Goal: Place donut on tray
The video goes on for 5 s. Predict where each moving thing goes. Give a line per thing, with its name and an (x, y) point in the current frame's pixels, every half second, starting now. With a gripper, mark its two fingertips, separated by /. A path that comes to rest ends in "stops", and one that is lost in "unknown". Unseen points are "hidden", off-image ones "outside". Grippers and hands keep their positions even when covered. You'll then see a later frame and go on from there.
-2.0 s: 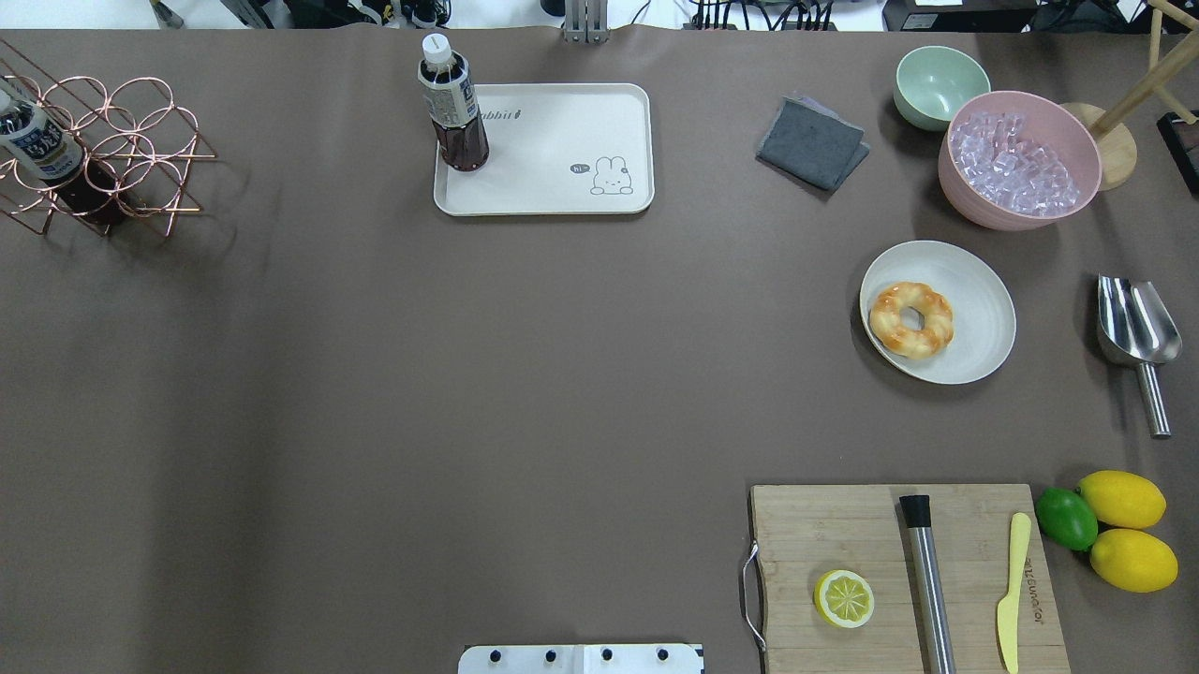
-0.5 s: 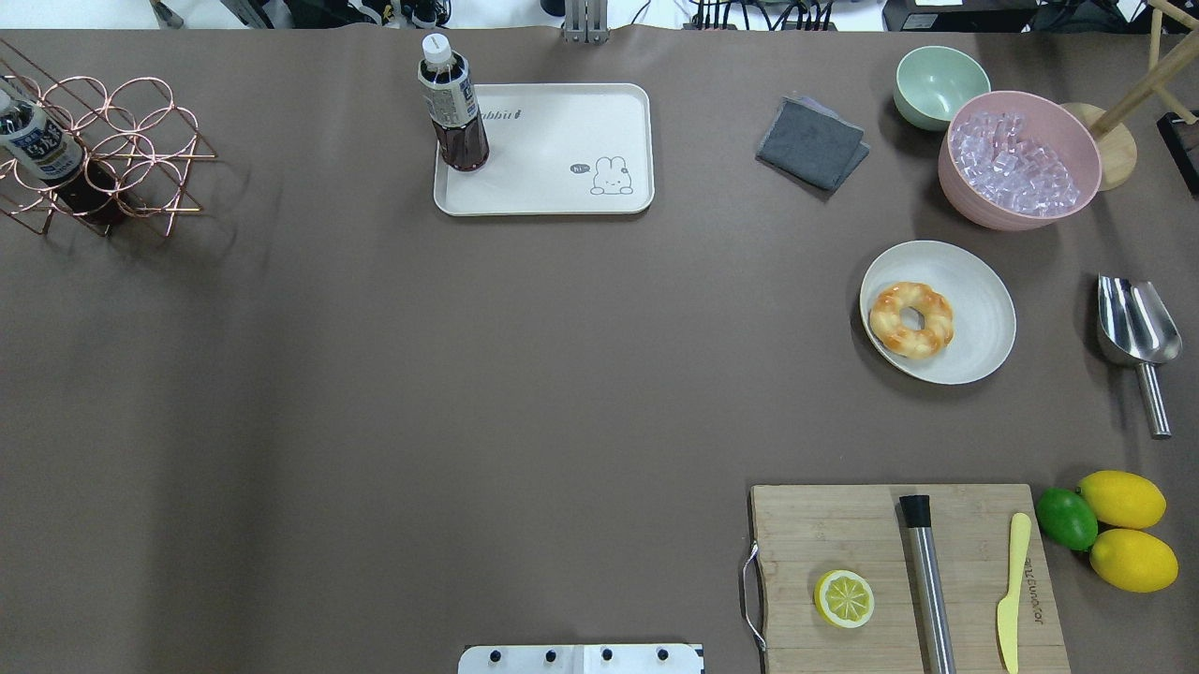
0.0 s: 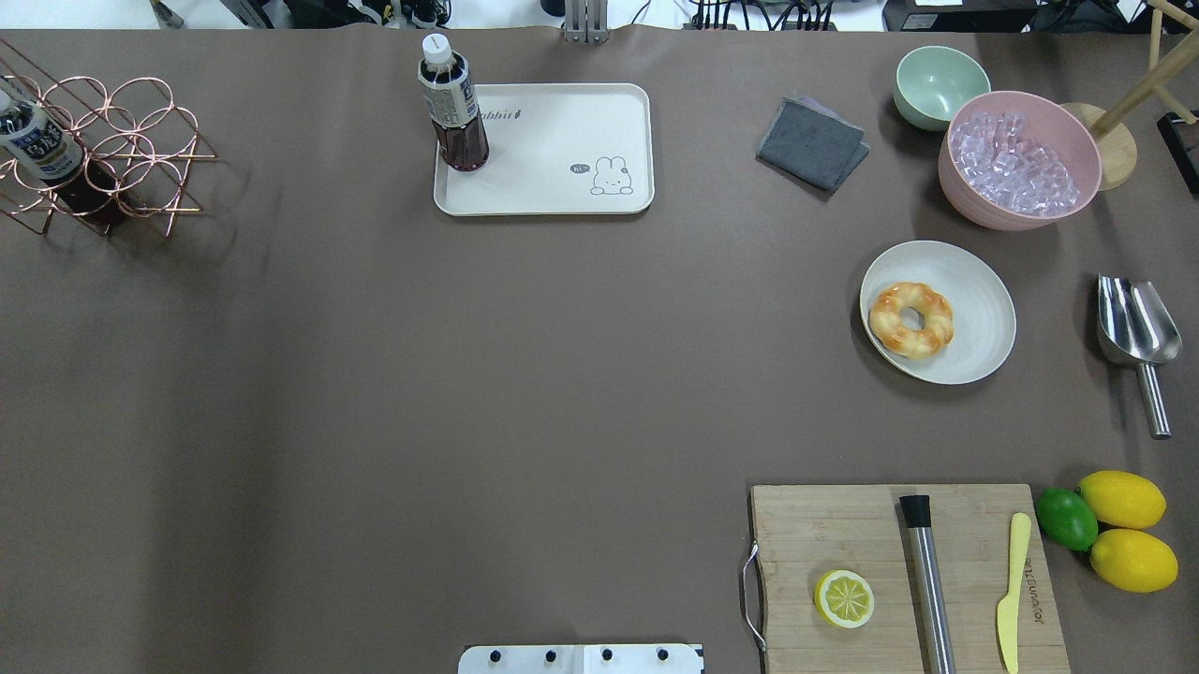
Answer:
black robot gripper: outside outside outside outside outside outside outside (1083, 315)/(1154, 344) (1026, 319)/(1088, 344) (990, 325)/(1042, 347) (982, 343)/(1023, 359)

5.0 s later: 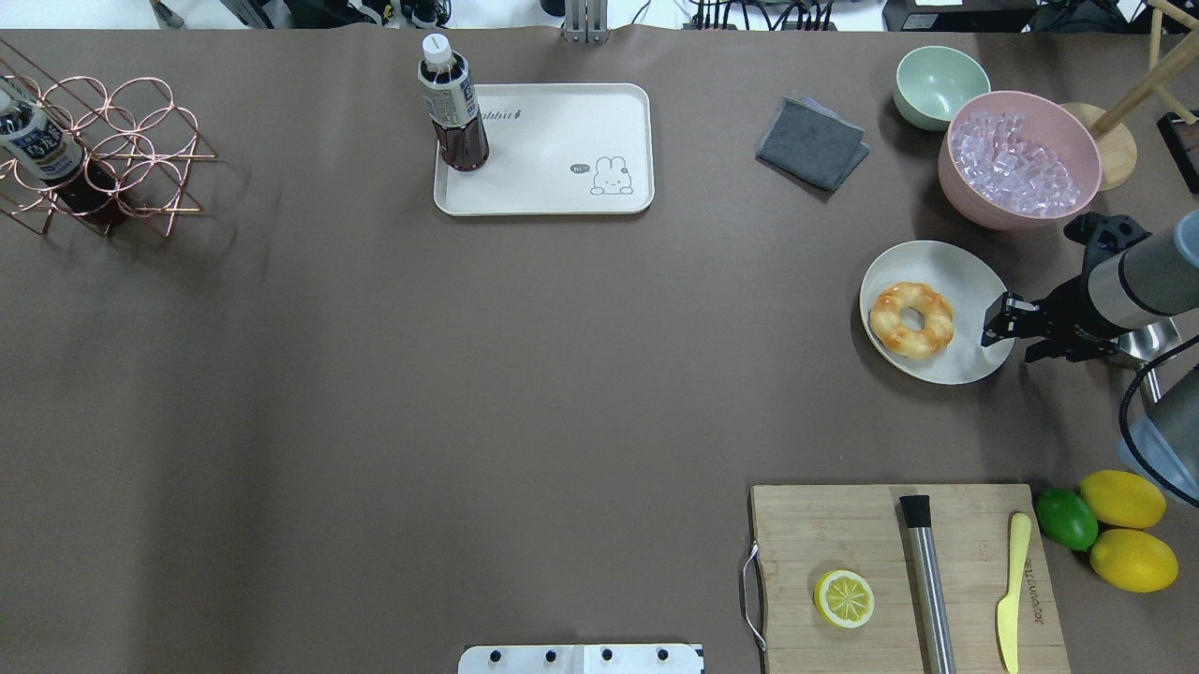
white round plate: (937, 313) (930, 311) (885, 296) (774, 220) (668, 154) (605, 136) (571, 143) stops
golden glazed donut: (911, 320) (904, 320) (863, 308) (750, 230) (644, 160) (582, 139) (550, 145) stops
black robot gripper: (982, 343)/(1025, 359) (984, 347)/(999, 354) (947, 323)/(959, 327) (830, 255)/(841, 260) (716, 197)/(725, 203) (641, 185)/(649, 191) (604, 193)/(613, 199) (592, 190)/(604, 198) (592, 155)/(616, 198) (676, 169)/(729, 225) (813, 209)/(880, 259)

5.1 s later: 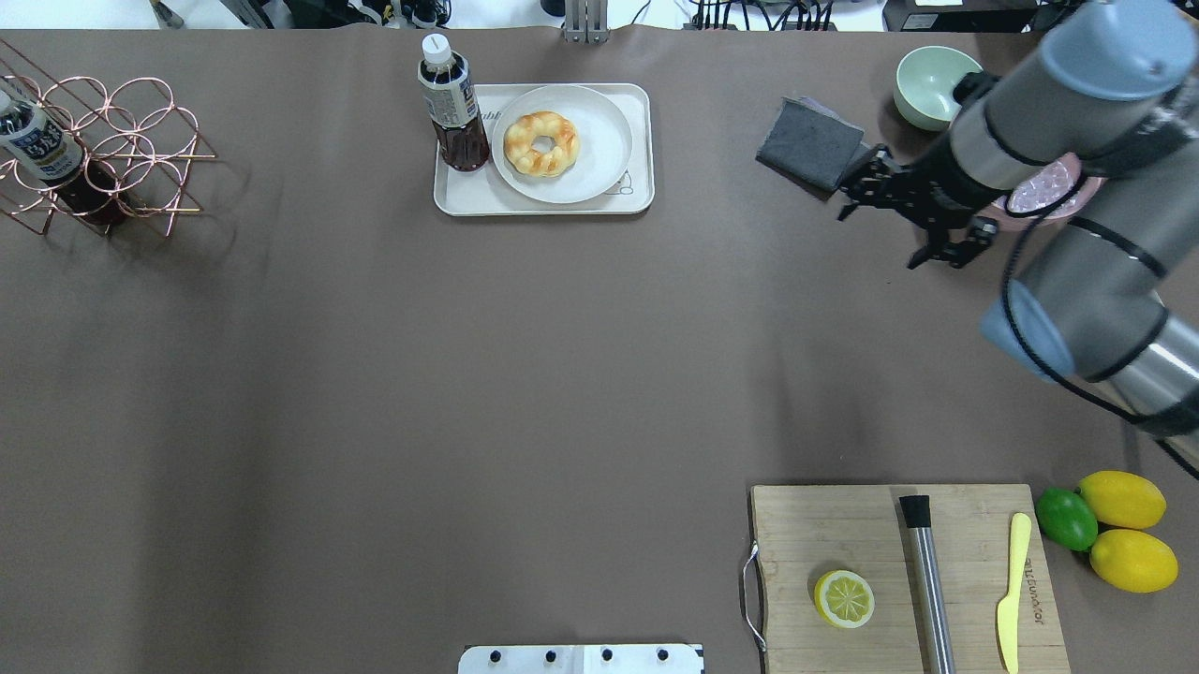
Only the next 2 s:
black robot gripper: (839, 217)/(909, 266) (1064, 272)/(1135, 293) (1135, 286)/(1197, 300) outside outside

